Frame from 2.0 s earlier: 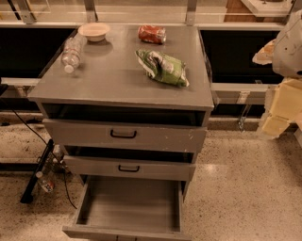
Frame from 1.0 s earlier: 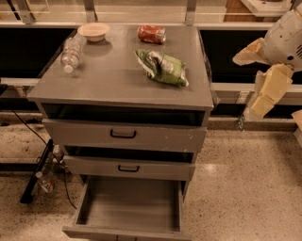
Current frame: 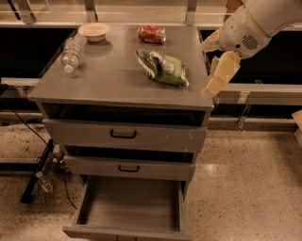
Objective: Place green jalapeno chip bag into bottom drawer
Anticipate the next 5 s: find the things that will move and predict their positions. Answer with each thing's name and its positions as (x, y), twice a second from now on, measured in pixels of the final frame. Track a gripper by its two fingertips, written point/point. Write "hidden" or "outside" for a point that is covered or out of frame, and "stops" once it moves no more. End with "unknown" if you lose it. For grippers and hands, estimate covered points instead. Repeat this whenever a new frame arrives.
robot gripper: (205, 96)/(200, 47) (200, 94)/(198, 43) (193, 91)/(193, 43) (185, 88)/(186, 43) (176, 84)/(177, 44) (170, 82)/(172, 45) (167, 80)/(169, 46) (158, 69)/(162, 40) (153, 68)/(157, 40) (149, 70)/(153, 42) (147, 73)/(151, 46)

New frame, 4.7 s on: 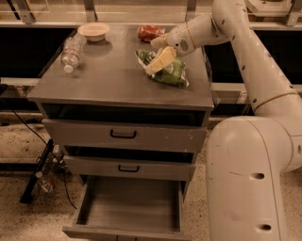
green jalapeno chip bag: (163, 68) (163, 68) (163, 68) (162, 69) (161, 70) (161, 70) (163, 61) (177, 48) (189, 47) (201, 60) (206, 66)
robot gripper: (148, 71)/(151, 43) (146, 76)/(150, 48) (144, 77)/(147, 50) (142, 75)/(144, 53) (140, 70)/(143, 57) (140, 68)/(143, 57) (143, 59)/(145, 48) (154, 46)/(158, 32) (163, 43)/(169, 28) (177, 56)/(185, 40) (182, 61)/(190, 45)

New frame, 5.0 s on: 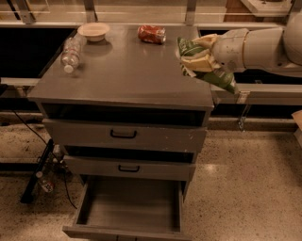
green jalapeno chip bag: (206, 66) (215, 65) (219, 74) (220, 86) (220, 99) (215, 114) (209, 128) (198, 140) (195, 149) (181, 172) (173, 180)
robot gripper: (182, 61)/(190, 45) (191, 59)/(199, 43) (194, 68)/(202, 51) (195, 81)/(203, 65) (196, 95)/(203, 78) (191, 110)/(199, 93) (186, 125)/(194, 107) (176, 137)/(184, 121) (174, 145)/(181, 130) (161, 169)/(168, 154) (153, 177)/(161, 162)

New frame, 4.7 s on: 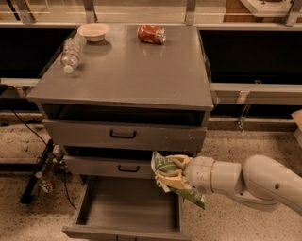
green jalapeno chip bag: (177, 179) (172, 181) (162, 183) (149, 186) (143, 191) (140, 195) (138, 197) (137, 198) (136, 199) (135, 200) (136, 207)
robot gripper: (157, 176)/(164, 161) (152, 177)/(160, 163) (143, 180)/(151, 166) (133, 183)/(140, 170) (127, 188)/(134, 175) (125, 192)/(131, 180) (123, 193)/(130, 182) (122, 195)/(129, 183) (122, 196)/(128, 185) (121, 196)/(128, 186) (122, 203)/(129, 192)

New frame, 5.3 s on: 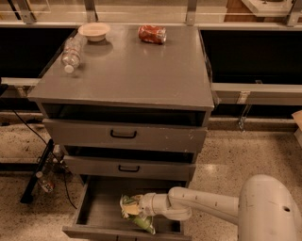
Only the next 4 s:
green jalapeno chip bag: (136, 213) (135, 213) (131, 211) (130, 211) (128, 210) stops
robot gripper: (123, 209)/(130, 199) (122, 208)/(128, 198) (119, 206)/(126, 197) (118, 206)/(124, 197) (116, 205)/(123, 197) (116, 205)/(123, 197) (116, 205)/(123, 197) (115, 208)/(125, 196) (112, 214)/(130, 192)

